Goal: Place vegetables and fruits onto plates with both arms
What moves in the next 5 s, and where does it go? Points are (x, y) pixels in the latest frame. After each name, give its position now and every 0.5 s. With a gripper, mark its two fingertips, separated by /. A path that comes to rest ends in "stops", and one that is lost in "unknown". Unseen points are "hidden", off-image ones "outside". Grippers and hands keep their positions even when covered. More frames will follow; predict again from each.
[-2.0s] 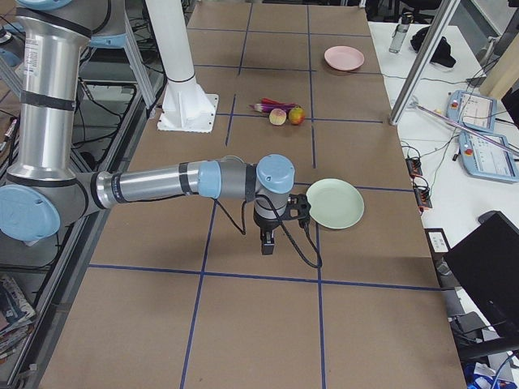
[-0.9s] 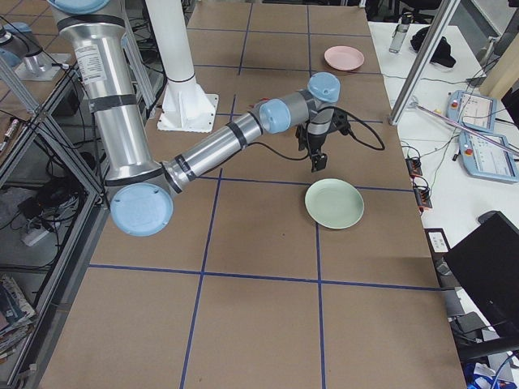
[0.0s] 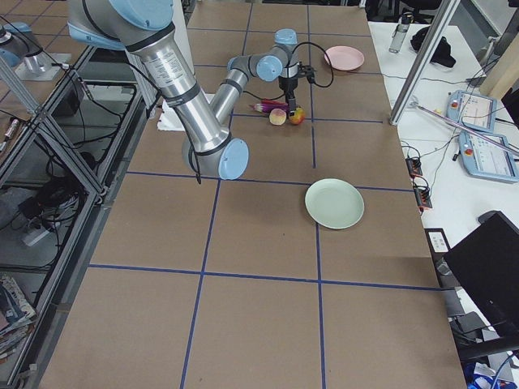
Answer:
pale peach: (277, 117) (277, 117) (277, 117) (285, 116) (294, 115) (305, 139) (315, 171) (326, 203) stops
robot's right gripper: (288, 103)/(292, 116) (284, 101)/(287, 113) (279, 107)/(282, 118) (277, 110)/(280, 120) (289, 104)/(292, 114) (313, 139)/(320, 150) (323, 186)/(333, 198) (325, 195)/(337, 211) (334, 170)/(343, 188) (324, 121)/(330, 137) (302, 100)/(306, 113)

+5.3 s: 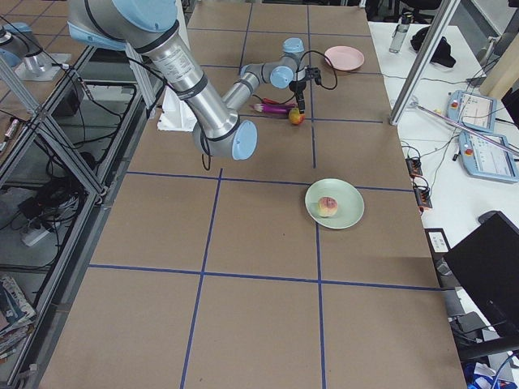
red-yellow pomegranate: (296, 116) (309, 125) (321, 134) (334, 143) (340, 174) (341, 187) stops
robot's left gripper: outside outside outside outside outside outside outside outside outside (303, 12)/(300, 17) (291, 54)/(287, 62)
robot's right gripper: (298, 101)/(301, 114) (295, 109)/(298, 120) (302, 109)/(304, 119) (330, 130)/(335, 142) (338, 171)/(347, 184) (340, 174)/(351, 189) (356, 174)/(366, 194) (325, 215)/(332, 239) (285, 233)/(286, 259) (274, 230)/(275, 257) (274, 230)/(275, 256)

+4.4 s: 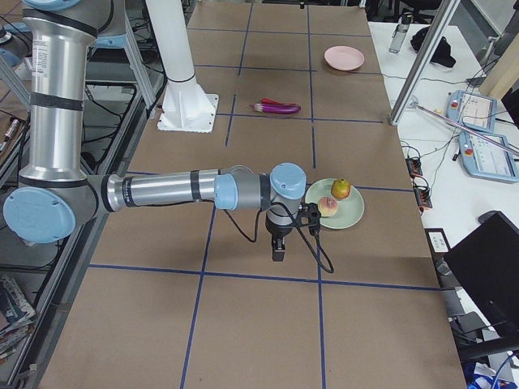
purple eggplant: (277, 108) (277, 108) (277, 108) (277, 108) (280, 105) (291, 95) (303, 84) (317, 74) (333, 65) (346, 57) (346, 57)
robot's left gripper: (303, 5)/(300, 11) (295, 46)/(291, 53) (281, 79)/(279, 89) (271, 94)/(271, 105) (270, 104)/(270, 114) (270, 108)/(270, 112) (287, 91)/(288, 94) (323, 63)/(324, 66) (338, 58)/(338, 61) (339, 53)/(340, 60) (332, 52)/(332, 59)

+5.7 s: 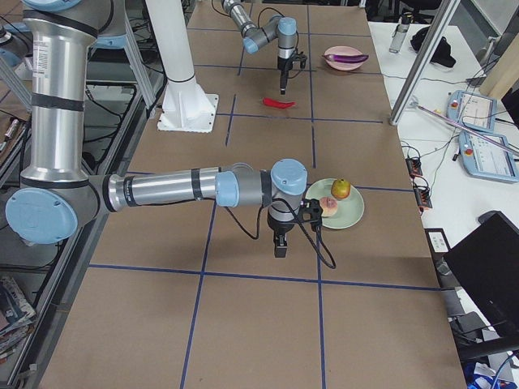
red chili pepper: (277, 104) (277, 104) (284, 98) (308, 78) (331, 58) (345, 49) (347, 53) stops
robot's left gripper: (283, 87)/(281, 95) (271, 96)/(269, 106) (271, 100)/(269, 105) (290, 89)/(290, 92) (324, 57)/(324, 60) (339, 47)/(339, 50) (340, 40)/(340, 49) (336, 17)/(333, 25) outside/(313, 1) outside/(292, 1) outside/(287, 2)

